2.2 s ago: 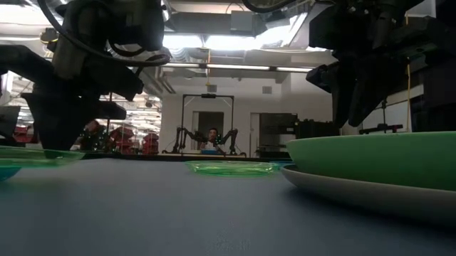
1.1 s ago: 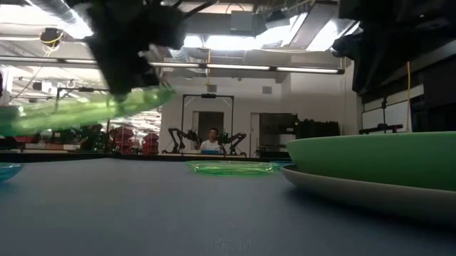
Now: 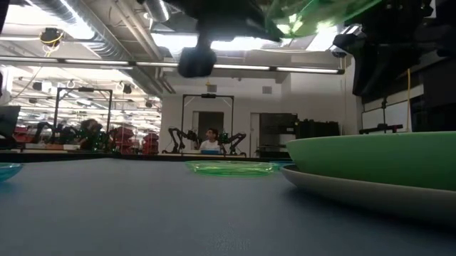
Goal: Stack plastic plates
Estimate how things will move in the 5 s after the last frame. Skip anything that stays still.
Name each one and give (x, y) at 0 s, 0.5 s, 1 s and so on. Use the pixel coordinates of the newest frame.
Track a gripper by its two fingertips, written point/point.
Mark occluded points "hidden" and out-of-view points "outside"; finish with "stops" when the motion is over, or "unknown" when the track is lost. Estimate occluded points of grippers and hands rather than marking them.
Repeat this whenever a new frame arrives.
translucent green plate: (324, 9) (354, 27) (385, 45) (415, 63) (409, 85) (403, 132) (405, 129) hidden hidden hidden hidden
robot's left gripper: (280, 41)/(280, 41) (306, 76)/(306, 76) (359, 60)/(359, 60) (350, 100)/(350, 100) (337, 115)/(337, 115) (331, 122)/(336, 117) (330, 123)/(337, 116) (337, 115)/(345, 106) (331, 121)/(345, 106) (310, 91)/(320, 77) (235, 76)/(239, 69)
robot's right gripper: (365, 98)/(355, 95) (370, 100)/(359, 97) (363, 99)/(353, 95) (363, 99)/(353, 95) (363, 99)/(353, 95) (363, 99)/(352, 95) (363, 99)/(353, 95) (363, 99)/(353, 95) (363, 99)/(353, 95) (361, 98)/(352, 94) (345, 100)/(337, 97)

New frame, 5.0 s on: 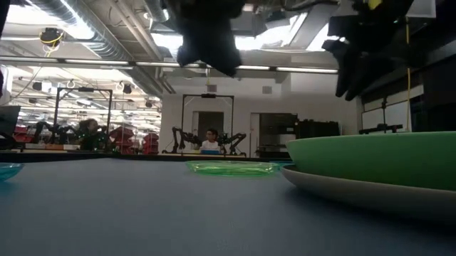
translucent blue plate: (308, 167) (308, 167) (308, 167) (308, 167) (308, 167) (308, 167) (308, 167) (306, 145) (307, 167) (306, 163) (305, 159)
robot's left gripper: (235, 76)/(239, 69) (221, 77)/(224, 71) stops
robot's right gripper: (345, 100)/(337, 97) (325, 107)/(321, 105) (327, 112)/(325, 112) (316, 130)/(315, 130) (314, 150)/(312, 150) (313, 151)/(311, 151) (310, 157)/(307, 157) (311, 165)/(308, 166) (308, 163)/(306, 164) (305, 163)/(303, 163) (305, 167)/(303, 168)

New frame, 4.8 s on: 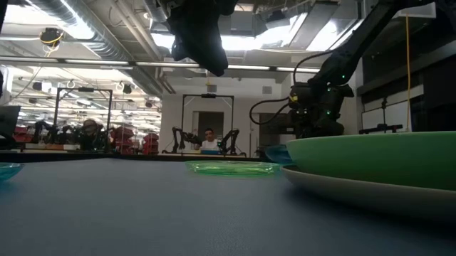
translucent blue plate: (304, 156) (306, 164) (308, 166) (308, 165) (311, 155) (318, 134) (335, 100) (368, 69) (406, 44) (423, 54) (433, 74)
robot's right gripper: (306, 167)/(303, 168) (304, 166)/(302, 167) (304, 167)/(303, 167) (303, 166)/(303, 166) (301, 149)/(301, 149) (307, 123)/(307, 123) (322, 96)/(322, 96) (331, 74)/(331, 74) (350, 55)/(350, 55) (372, 51)/(372, 51) (379, 89)/(379, 89)

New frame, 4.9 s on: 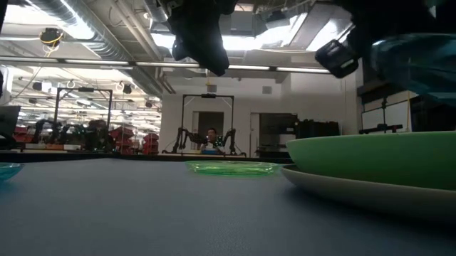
translucent blue plate: (433, 69) (432, 92) (430, 115) hidden hidden hidden hidden hidden hidden hidden hidden
robot's left gripper: (223, 75)/(226, 69) (223, 75)/(226, 69) (223, 75)/(226, 69) (223, 75)/(226, 69) (223, 75)/(226, 69) (223, 75)/(226, 69) (225, 74)/(228, 69) (236, 77)/(242, 71) (234, 86)/(239, 82) (221, 98)/(227, 96) (201, 125)/(206, 123)
robot's right gripper: (381, 77)/(381, 77) (383, 119)/(383, 119) (382, 120)/(381, 120) (382, 120)/(381, 120) (392, 116)/(371, 124) (400, 112)/(378, 121) (397, 83)/(376, 91) (386, 59)/(370, 63) (391, 48)/(379, 49) (388, 38)/(378, 40) (386, 38)/(377, 40)

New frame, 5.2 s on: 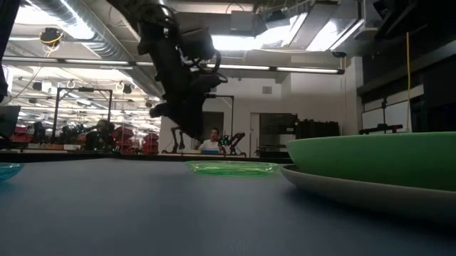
translucent green plate: (232, 169) (232, 169) (232, 169) (232, 169) (232, 169) (233, 169) (233, 169) (240, 166) (267, 138) (298, 81) (321, 43)
opaque green deep plate: (395, 160) (395, 160) (395, 160) (395, 160) (395, 160) (395, 160) (395, 160) (395, 160) (404, 161) stops
robot's left gripper: (195, 137)/(201, 134) (197, 149)/(203, 146) (191, 158)/(197, 155) (191, 159)/(197, 155) (189, 171)/(197, 168) (193, 170)/(197, 169) (195, 170)/(195, 170) (204, 161)/(204, 161) (229, 141)/(229, 141) (252, 113)/(252, 113) (286, 52)/(286, 52)

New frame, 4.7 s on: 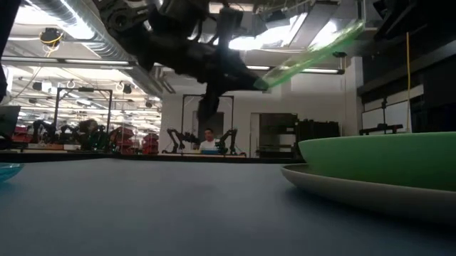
translucent green plate: (311, 57) (328, 33) (346, 9) (396, 1) (424, 54) (419, 93) (423, 99) hidden hidden hidden hidden
robot's left gripper: (266, 88)/(266, 88) (298, 29)/(298, 29) (304, 17)/(304, 17) (359, 23)/(359, 23) (372, 78)/(372, 78) (358, 101)/(358, 101) (365, 101)/(368, 98) (359, 104)/(371, 93) (340, 84)/(348, 77) (268, 44)/(271, 38) (195, 43)/(195, 38)

